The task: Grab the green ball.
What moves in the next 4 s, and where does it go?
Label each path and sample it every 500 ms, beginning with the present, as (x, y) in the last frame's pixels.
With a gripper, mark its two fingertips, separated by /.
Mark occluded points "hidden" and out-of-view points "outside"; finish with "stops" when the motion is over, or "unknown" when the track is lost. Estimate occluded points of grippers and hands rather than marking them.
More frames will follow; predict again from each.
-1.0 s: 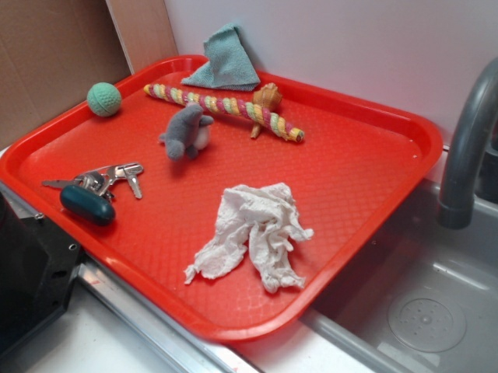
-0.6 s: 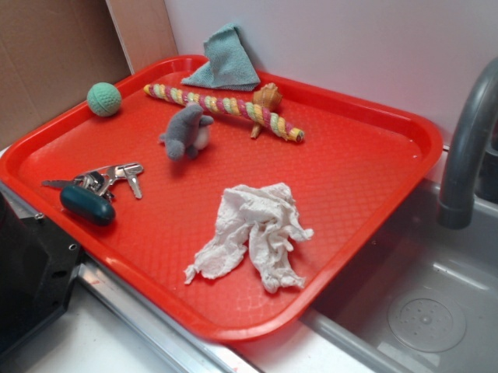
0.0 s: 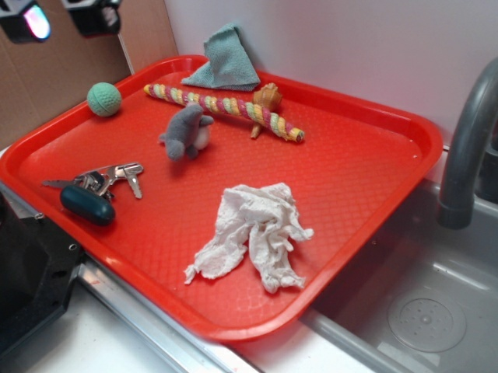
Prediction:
green ball: (104, 99) (104, 99) (104, 99) (103, 102) (101, 105) (109, 101) (118, 97) (106, 80) (80, 55)
multicolored twisted rope: (223, 109) (223, 109) (223, 109) (224, 111) (224, 115) (220, 116) stops
robot's right gripper: (35, 43)/(92, 36) (47, 50)/(103, 28) (72, 89)/(121, 68) (99, 107)/(144, 87) (83, 110)/(129, 91) (60, 100)/(107, 76) (70, 110)/(114, 88) (98, 110)/(131, 93) (69, 63)/(100, 50)

